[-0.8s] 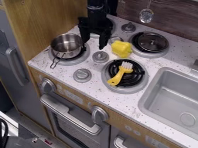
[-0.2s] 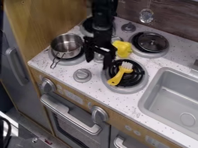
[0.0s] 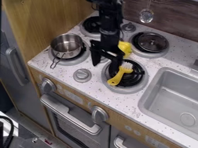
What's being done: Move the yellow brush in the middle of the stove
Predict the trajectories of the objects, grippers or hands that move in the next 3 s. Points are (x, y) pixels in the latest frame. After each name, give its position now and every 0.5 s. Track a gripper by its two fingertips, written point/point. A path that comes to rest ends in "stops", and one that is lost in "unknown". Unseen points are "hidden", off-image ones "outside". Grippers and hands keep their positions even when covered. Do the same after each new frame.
yellow brush with white bristles: (121, 73) (121, 73) (120, 73) (116, 68) (101, 43) (95, 32) (96, 38)
black robot gripper: (95, 66)/(112, 74) (103, 71)/(121, 79) (109, 76)/(124, 83) (107, 73)/(116, 78) (92, 48)/(101, 51) (86, 39)/(95, 41) (86, 45)/(97, 47)

